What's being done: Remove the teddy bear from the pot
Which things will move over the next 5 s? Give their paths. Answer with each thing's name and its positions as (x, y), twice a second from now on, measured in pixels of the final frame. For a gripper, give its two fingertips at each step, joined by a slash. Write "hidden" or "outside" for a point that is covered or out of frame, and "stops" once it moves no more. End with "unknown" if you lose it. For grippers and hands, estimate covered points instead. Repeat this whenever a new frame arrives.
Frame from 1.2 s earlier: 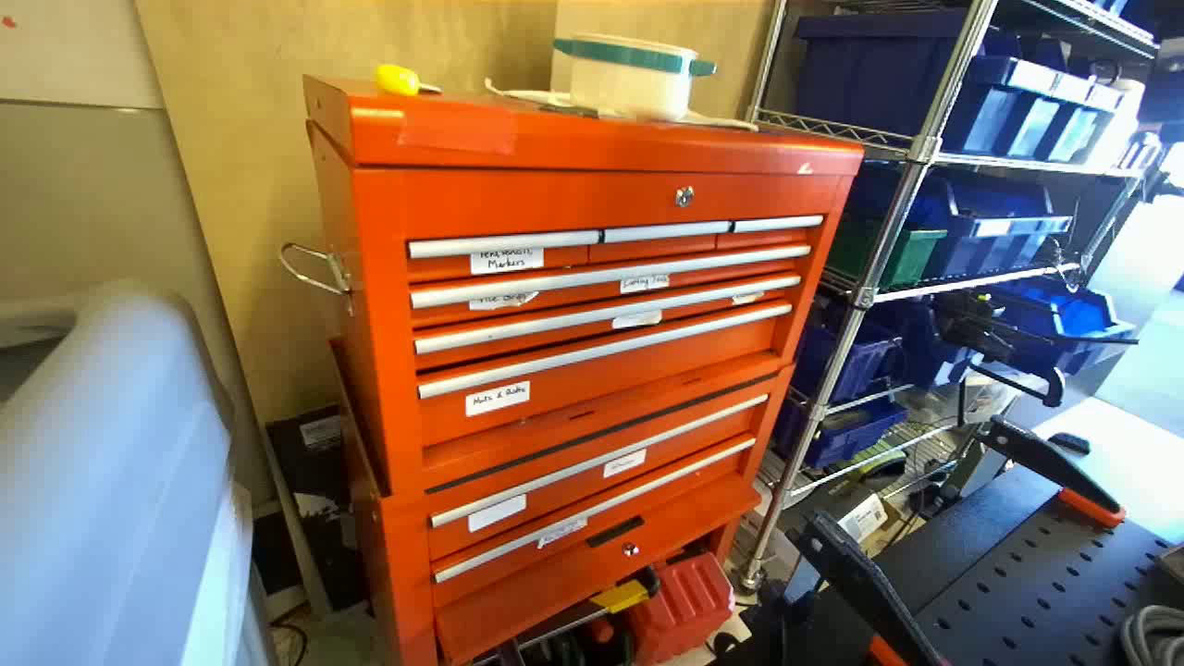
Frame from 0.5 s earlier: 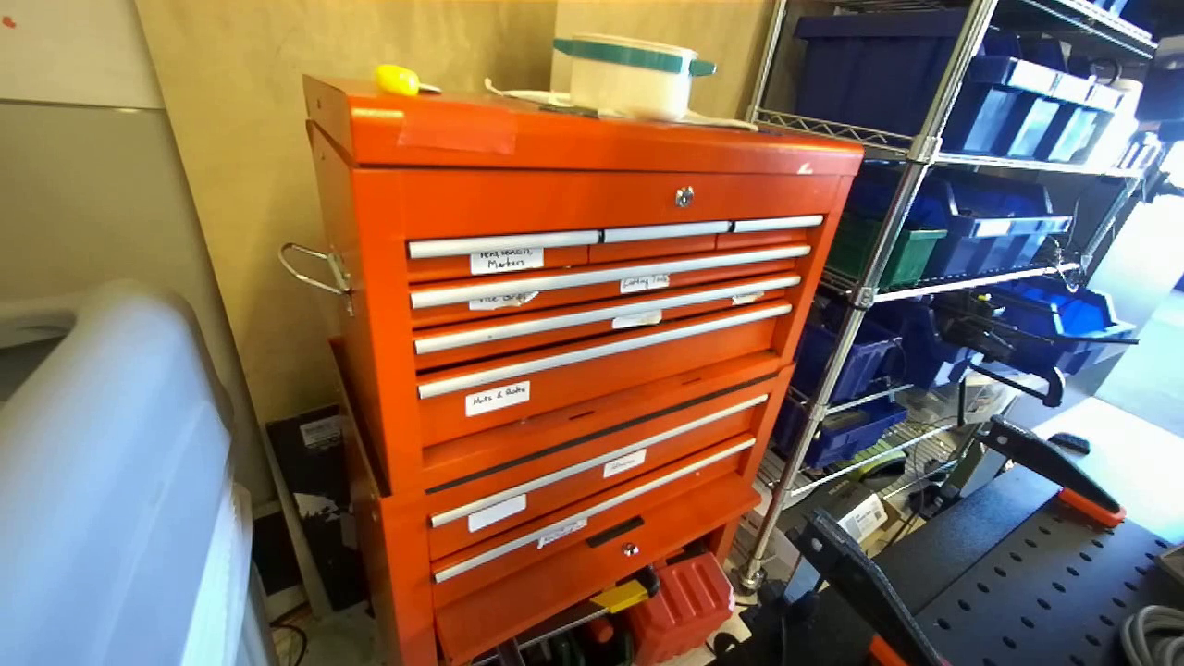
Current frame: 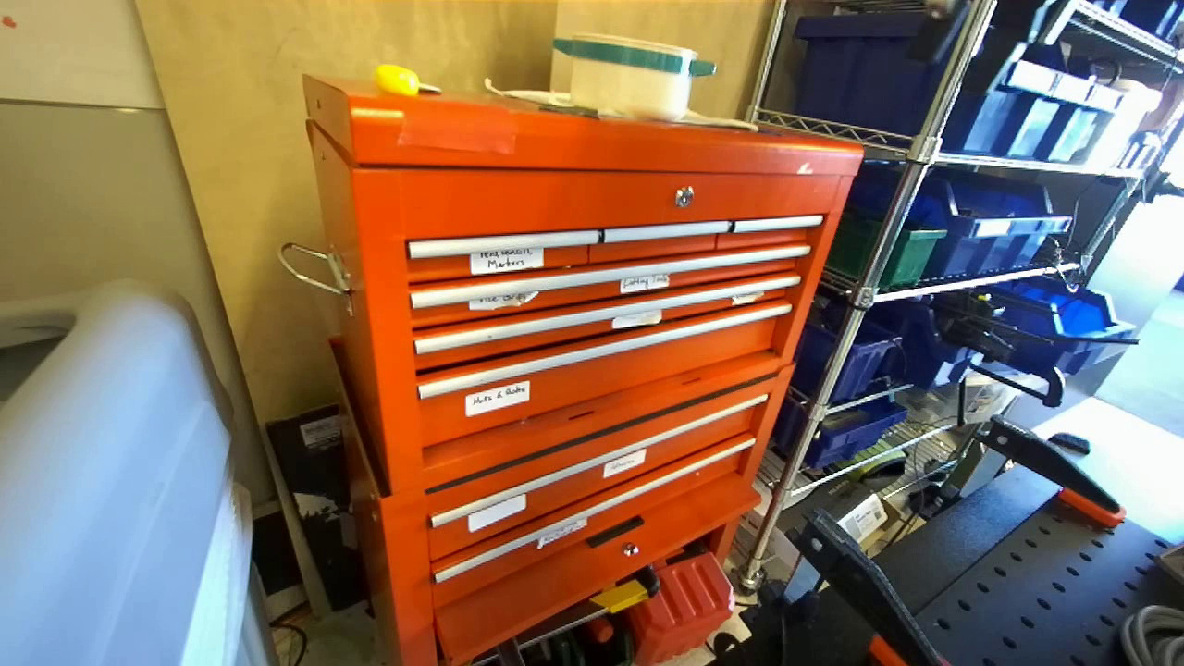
black robot gripper: (914, 61)/(993, 89) outside outside outside (594, 13)/(666, 44) (598, 31)/(674, 54) (622, 49)/(663, 62) (638, 58)/(651, 63) (635, 49)/(644, 53) outside outside

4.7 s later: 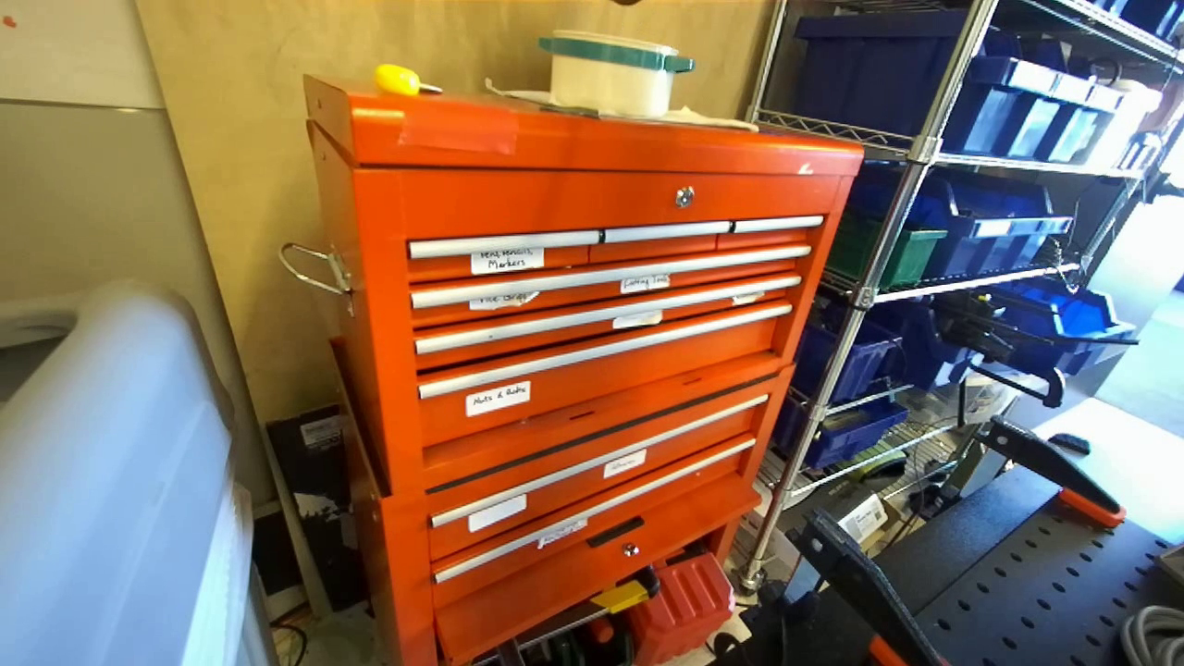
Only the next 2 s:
brown teddy bear: hidden hidden (796, 85) (796, 117) (792, 118)
black robot gripper: outside outside (792, 75)/(803, 81) (787, 91)/(812, 93) (760, 39)/(845, 20)

